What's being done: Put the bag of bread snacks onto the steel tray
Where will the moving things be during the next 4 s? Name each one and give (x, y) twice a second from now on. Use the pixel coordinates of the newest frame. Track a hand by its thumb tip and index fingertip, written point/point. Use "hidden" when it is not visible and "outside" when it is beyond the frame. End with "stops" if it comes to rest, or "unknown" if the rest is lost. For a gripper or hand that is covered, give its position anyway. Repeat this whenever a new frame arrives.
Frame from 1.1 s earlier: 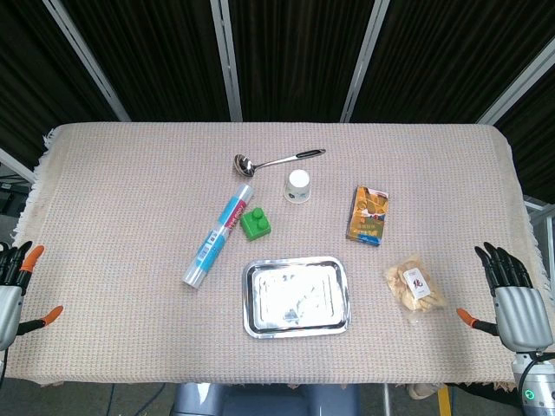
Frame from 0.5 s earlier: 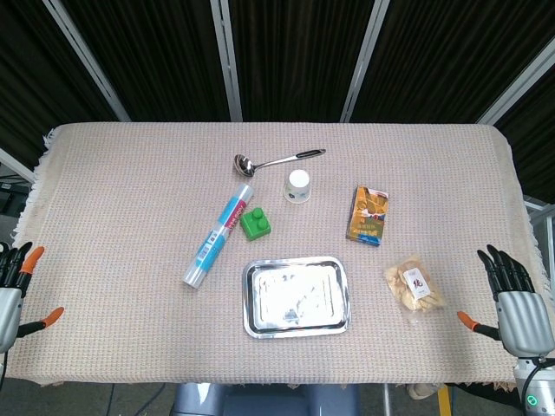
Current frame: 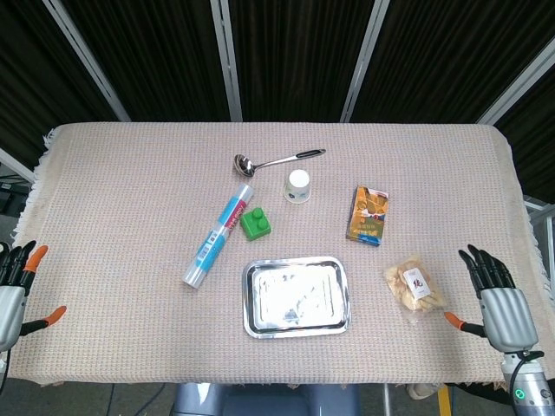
bag of bread snacks: (415, 288) (415, 288) (415, 288) (414, 288) (411, 292) (412, 300) (376, 300) (317, 302) (286, 301)
right robot hand: (445, 313)/(459, 250) (421, 313)/(421, 252) (408, 311)/(400, 252) (405, 309)/(397, 254) (398, 308)/(391, 263) (396, 305)/(395, 276) (361, 307)/(358, 278) (303, 311)/(293, 282) (293, 305)/(273, 262)

